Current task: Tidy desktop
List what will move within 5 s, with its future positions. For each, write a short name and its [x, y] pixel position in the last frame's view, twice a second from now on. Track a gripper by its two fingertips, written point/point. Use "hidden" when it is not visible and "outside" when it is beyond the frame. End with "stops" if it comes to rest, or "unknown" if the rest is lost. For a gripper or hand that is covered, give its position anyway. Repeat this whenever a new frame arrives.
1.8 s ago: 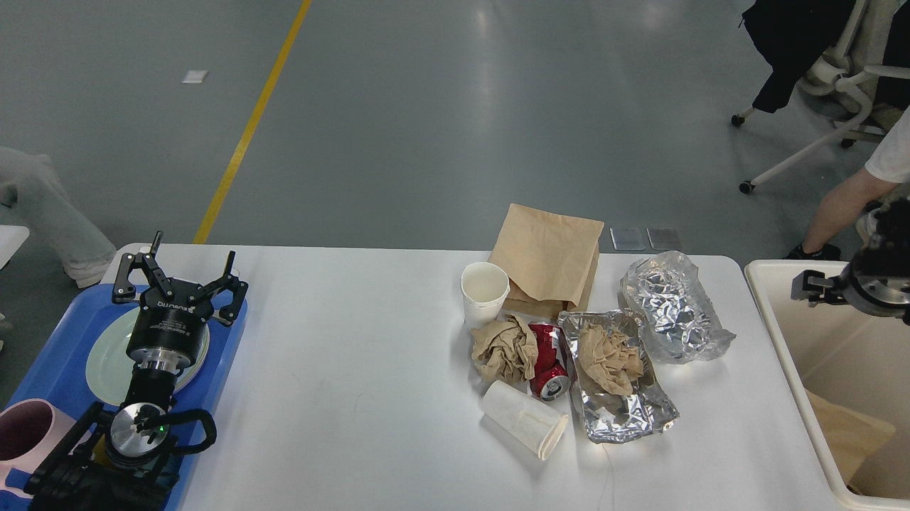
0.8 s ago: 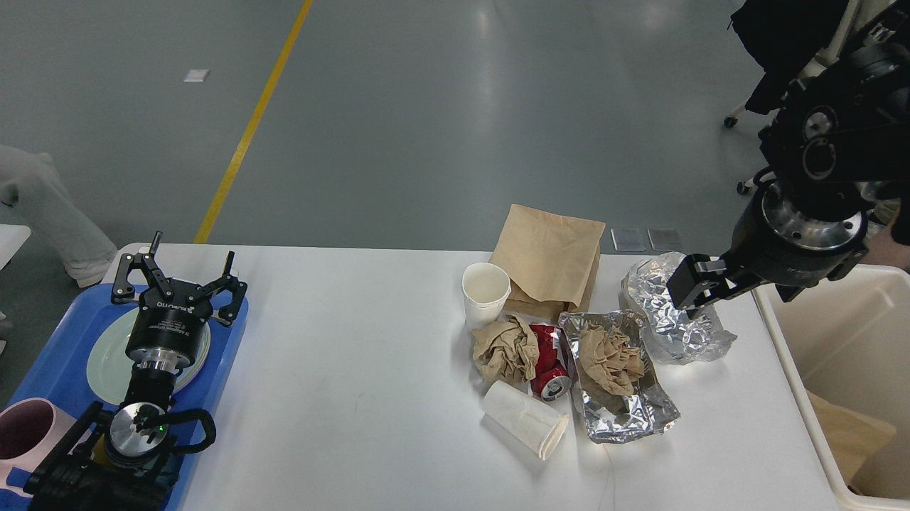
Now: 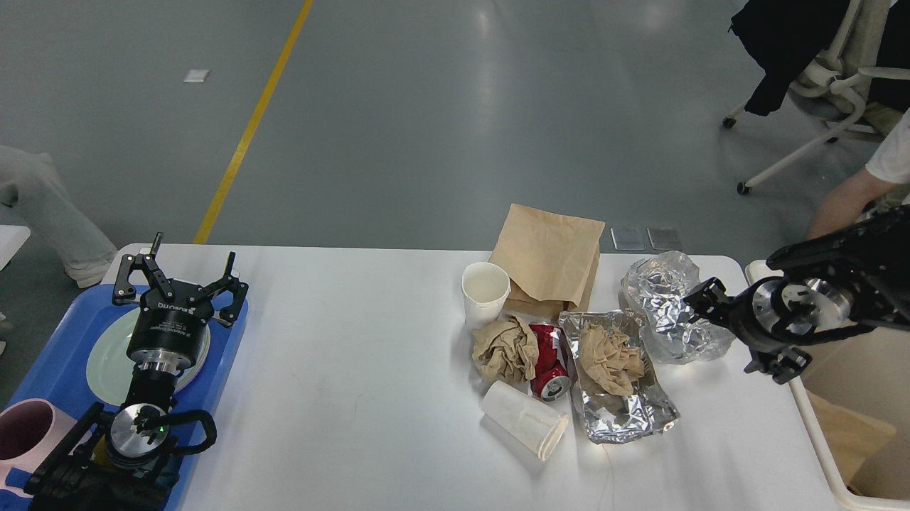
crumpled foil container: [674, 308] [674, 308] [674, 308] [682, 312] [712, 326] [734, 298] [762, 306] [795, 314] [840, 349] [879, 386] [872, 413]
robot's right gripper: [698, 321]/[748, 366] [690, 338]/[728, 383] [702, 357]/[713, 371] [710, 364]/[710, 364] [732, 383]/[732, 383] [766, 352]/[766, 352] [841, 372]/[841, 372] [851, 364]/[851, 364] outside outside outside

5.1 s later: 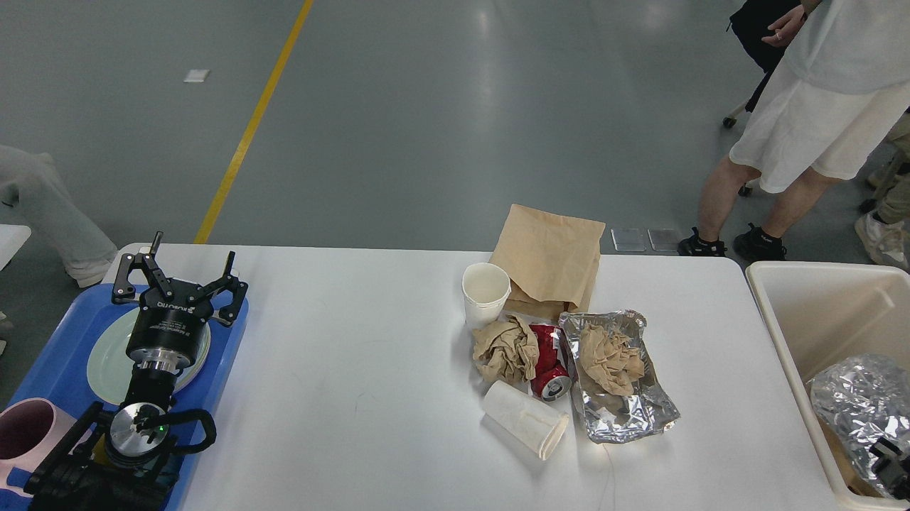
crumpled foil container: [870, 419] [873, 459] [874, 477] stops
open foil tray: [617, 378] [617, 378] [617, 378] [617, 378] [617, 378] [617, 378] [617, 378] [617, 378] [618, 377] [631, 372] [646, 372]
crumpled brown paper: [611, 359] [611, 359] [611, 359] [611, 359] [611, 359] [611, 359] [611, 359] [610, 359] [609, 362] [622, 357] [640, 353]
robot's right gripper: [899, 459]/outside [909, 447]/outside [900, 378]/outside [781, 287]/[865, 280] [682, 302]/[766, 278] [650, 326]/[724, 312] [684, 348]/[747, 341] [649, 368]/[703, 366] [633, 375]/[685, 371] [653, 388]/[667, 386] [669, 399]/[669, 399]

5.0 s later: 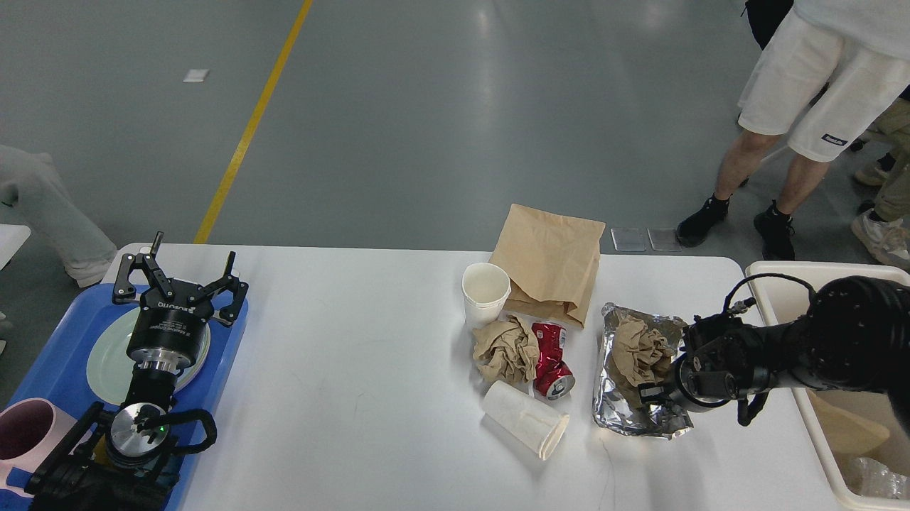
open foil tray: [646, 372] [650, 373] [699, 320] [769, 299] [869, 313] [879, 369] [875, 408] [876, 428] [873, 453] stops
crumpled brown paper: [640, 352] [643, 360] [696, 289] [760, 265] [881, 278] [890, 343] [874, 396] [868, 421] [843, 427] stops
robot's right gripper: [669, 398]/[669, 398] [676, 401]/[676, 401] [718, 367]/[718, 367] [798, 339]/[798, 339] outside outside outside [909, 437]/outside outside [884, 383]/outside [745, 315]/[827, 312]

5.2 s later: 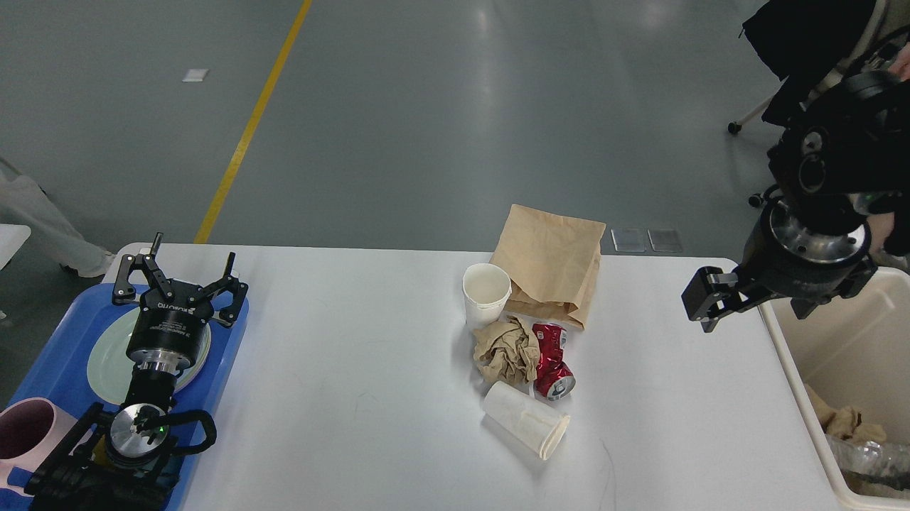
brown paper bag: [546, 261] [546, 261] [546, 261] [546, 261] [546, 261] [547, 261] [552, 263] [566, 262] [621, 247] [700, 285] [780, 332]
robot's right gripper: [703, 324]/[788, 311] [667, 311]/[751, 302] [615, 266]/[679, 274] [578, 248]/[627, 266] [546, 268]/[592, 283] [559, 278]/[591, 290] [576, 287]/[576, 287] [587, 285]/[587, 285] [648, 253]/[648, 253] [741, 252]/[741, 252] [821, 324]/[821, 324]

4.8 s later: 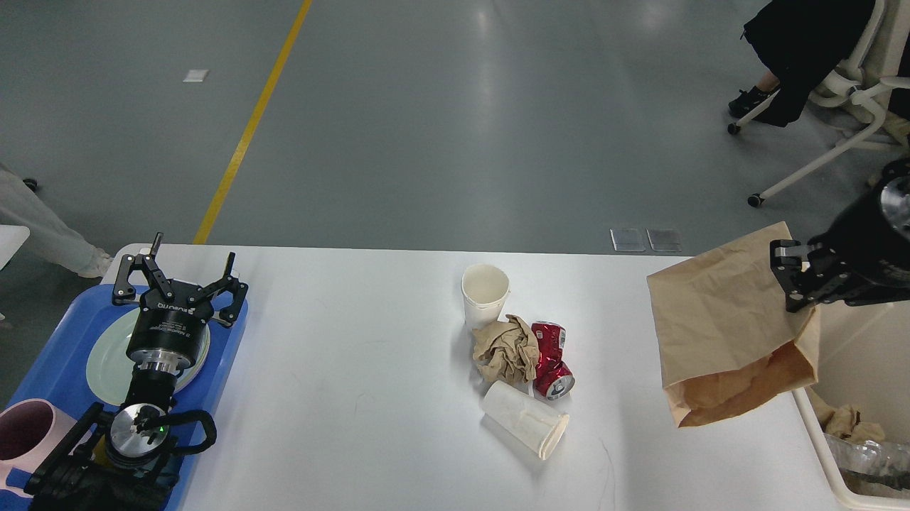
brown paper bag: [734, 326] [829, 338] [884, 388] [886, 430] [880, 441] stops
robot's right gripper: [790, 303]/[790, 303] [893, 333]/[893, 333] outside outside [863, 443]/[872, 446] [847, 410]/outside [878, 402]/outside [846, 361]/outside [712, 345]/[798, 335] [642, 323]/[722, 310] [531, 392]/[590, 370]

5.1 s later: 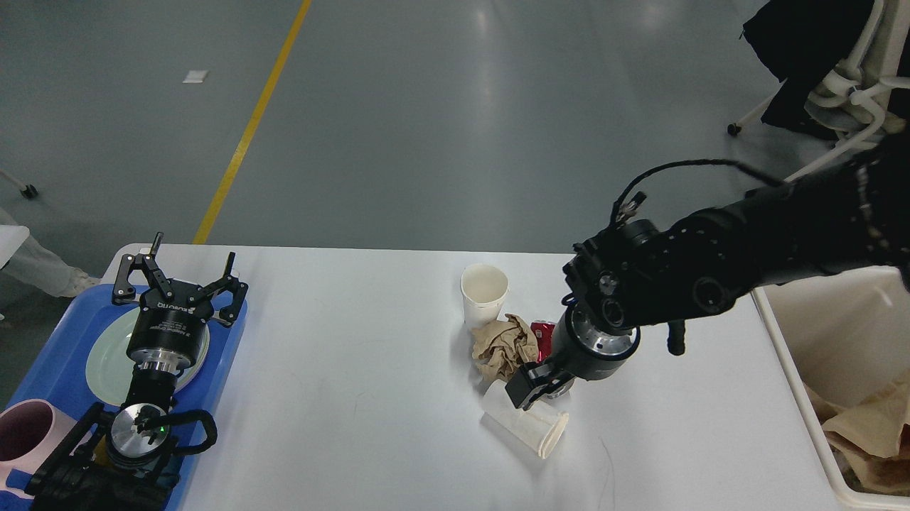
white paper cup: [525, 420] [526, 423] [534, 448] [538, 450] [541, 455] [545, 460] [631, 415] [747, 371] [838, 362] hidden [904, 447]
robot's right gripper: [520, 405]/[576, 378] [496, 431]/[539, 394] [498, 442]/[541, 408] [498, 463]/[537, 431] [519, 461]/[528, 454] [534, 454]/[534, 454] [599, 402]/[599, 402] [743, 348]/[743, 348] [804, 345]/[804, 345] outside outside

